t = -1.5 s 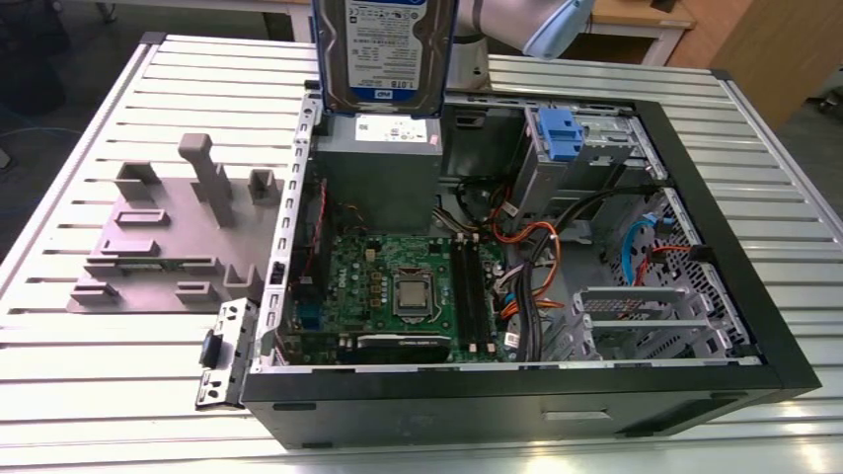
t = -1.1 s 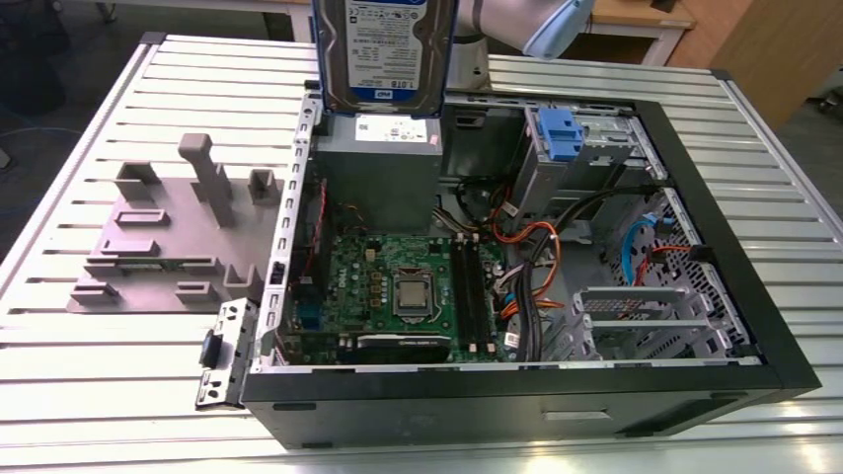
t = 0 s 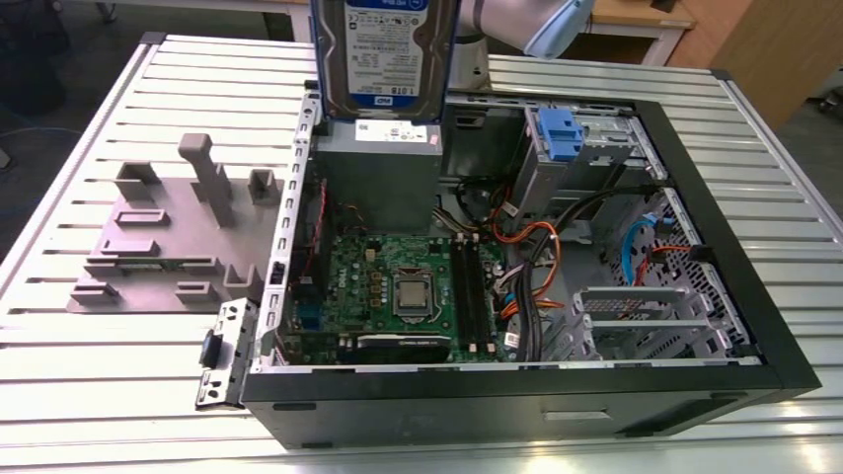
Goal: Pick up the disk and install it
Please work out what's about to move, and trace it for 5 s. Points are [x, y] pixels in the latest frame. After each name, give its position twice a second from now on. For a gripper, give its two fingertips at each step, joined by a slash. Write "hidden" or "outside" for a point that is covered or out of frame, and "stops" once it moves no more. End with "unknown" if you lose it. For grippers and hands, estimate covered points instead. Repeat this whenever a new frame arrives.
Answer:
hard disk in blue caddy: [385, 47] [386, 48] [388, 48] [390, 48] [392, 49] [393, 51] [393, 54] [393, 57] [393, 60] [398, 64] [411, 66]
gripper: outside outside outside outside outside outside outside outside/[343, 4] outside/[342, 12] outside/[342, 17] outside/[358, 19]

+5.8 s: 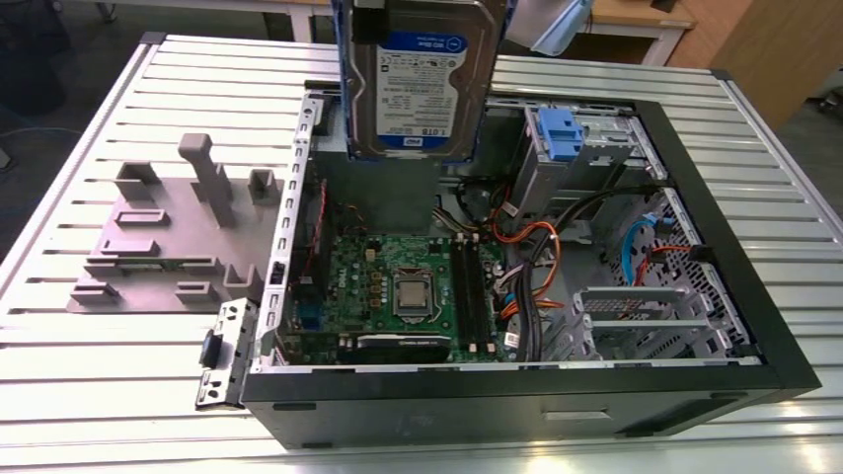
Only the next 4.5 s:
hard disk in blue caddy: [419, 78] [430, 79] [440, 80] [451, 81] [460, 82] [460, 85] [460, 86] [460, 86] [460, 88] [462, 94]
gripper: [367, 16]/[366, 37] [395, 19]/[396, 41] [411, 21]/[412, 43] [412, 21]/[413, 43] [412, 23]/[413, 44] [412, 25]/[413, 47] [412, 26]/[413, 47] [412, 26]/[413, 48] [412, 27]/[413, 49] [412, 35]/[414, 58]

